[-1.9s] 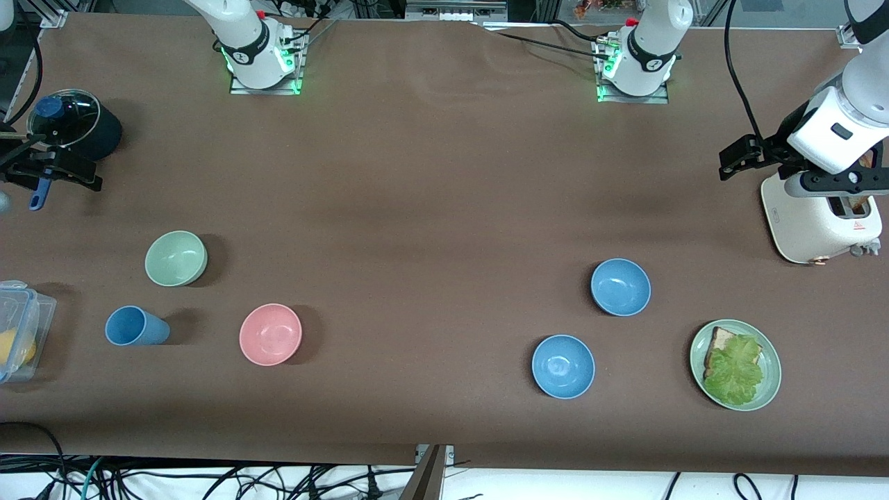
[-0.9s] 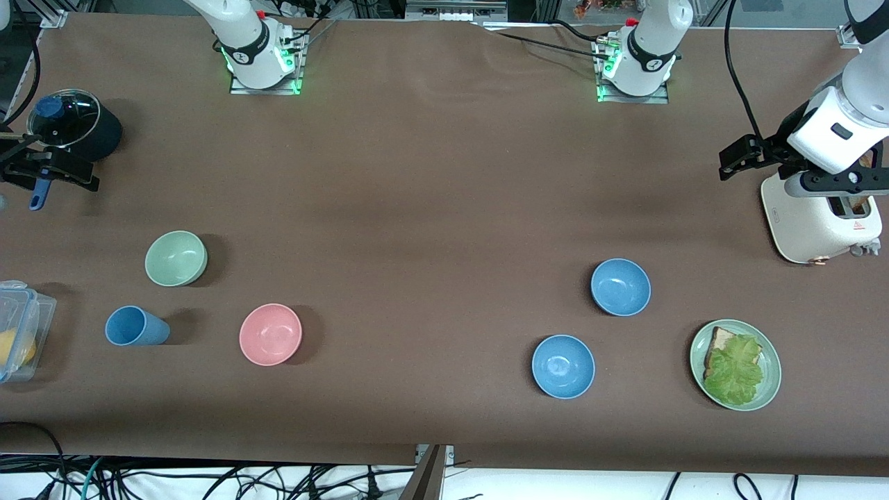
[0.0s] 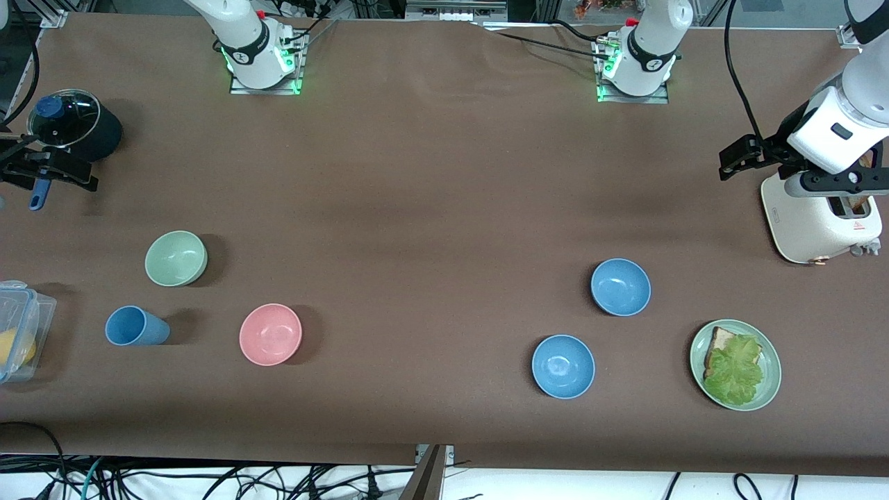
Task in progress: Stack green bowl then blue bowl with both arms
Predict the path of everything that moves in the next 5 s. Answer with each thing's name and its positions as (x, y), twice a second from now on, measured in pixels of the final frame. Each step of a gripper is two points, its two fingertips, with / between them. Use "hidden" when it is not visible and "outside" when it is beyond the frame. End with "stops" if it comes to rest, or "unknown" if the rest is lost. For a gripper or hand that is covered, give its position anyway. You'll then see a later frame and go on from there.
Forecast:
robot's right gripper: (34, 184)/(93, 185) (34, 184)/(92, 185) (34, 184)/(92, 185) (34, 184)/(92, 185) (34, 184)/(92, 185) (25, 192)/(78, 199) (64, 226)/(108, 232) (115, 244)/(153, 246) (129, 247)/(166, 248) (134, 250)/(167, 251) (153, 253)/(159, 254)

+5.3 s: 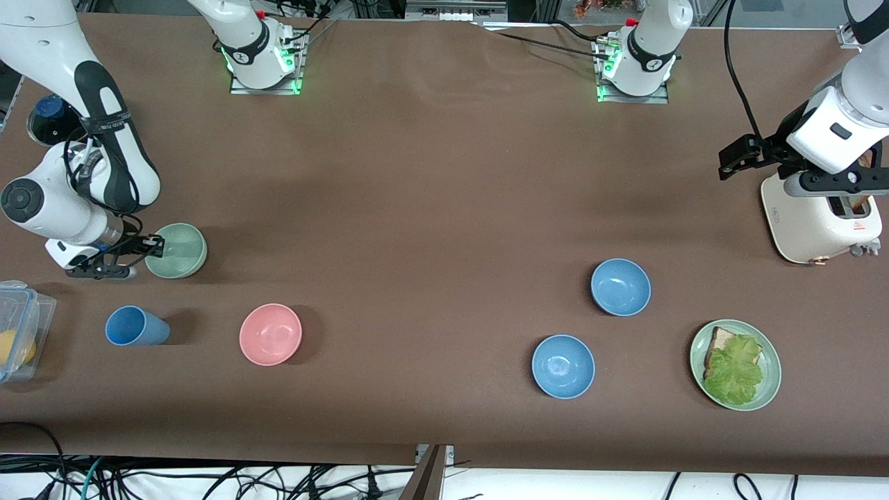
green bowl: (176, 250) (209, 256) (290, 248) (375, 234) (430, 223) (446, 217) (453, 213) stops
robot's right gripper: (154, 254)/(159, 254) (170, 256)/(172, 256) (268, 247)/(270, 248) (360, 230)/(362, 230) (406, 221)/(408, 221) (422, 213)/(424, 214) (431, 212)/(433, 212) (425, 215)/(441, 216) (405, 226)/(440, 230) (280, 261)/(321, 257) (181, 268)/(225, 264)

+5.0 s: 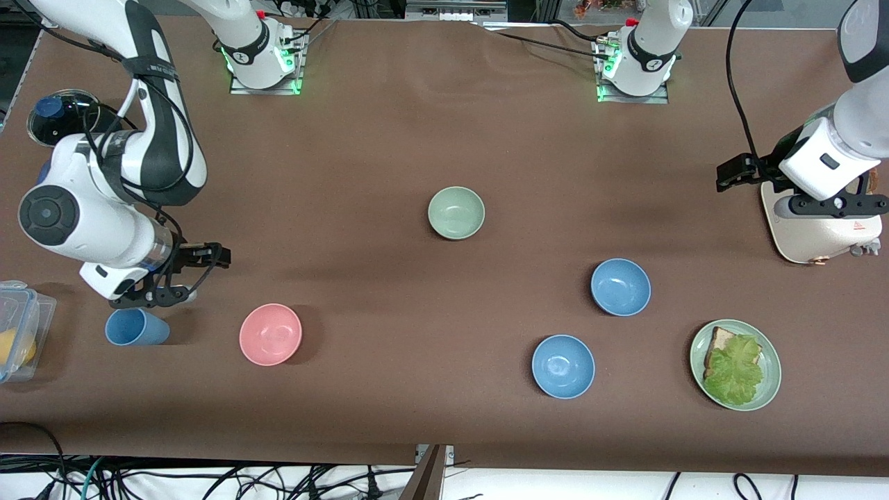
blue bowl: (621, 287) (621, 287) (621, 287) (621, 287) (621, 287) (621, 286) (622, 285) (611, 279) (548, 255) (481, 222) (460, 210)
robot's left gripper: (720, 185)/(772, 186) (708, 198)/(758, 199) (674, 259)/(718, 265) (646, 288)/(684, 297) (628, 288)/(659, 299) (636, 293)/(647, 297) (642, 295)/(645, 297) (648, 292)/(650, 293) (569, 267)/(571, 268) (501, 223)/(503, 223) (484, 211)/(486, 211)
robot's right gripper: (181, 268)/(224, 264) (113, 265)/(164, 262) (14, 210)/(73, 210) (7, 198)/(69, 196) (9, 200)/(73, 197) stops

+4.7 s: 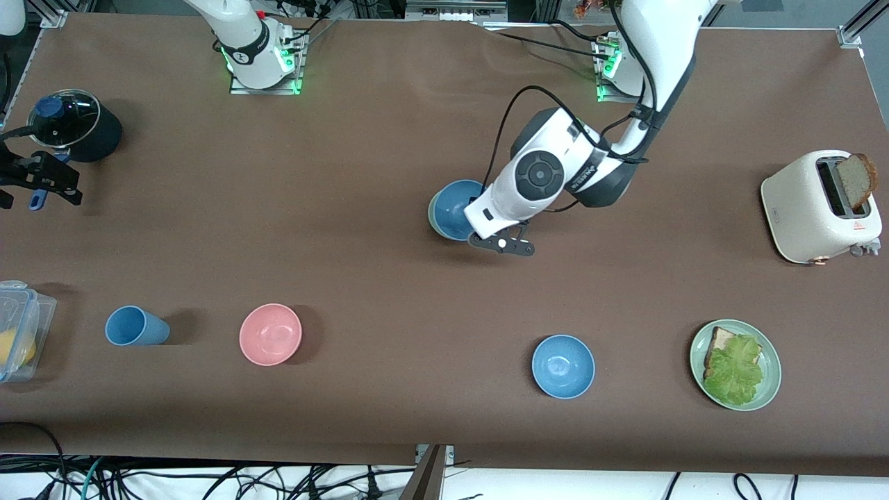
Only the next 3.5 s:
robot's left gripper: (491, 215)/(493, 216) (479, 209)/(481, 209) (477, 215)/(479, 215) (466, 213)/(488, 217) (488, 213)/(528, 217) (588, 232)/(634, 232) (702, 224)/(753, 222) (710, 191)/(762, 188)

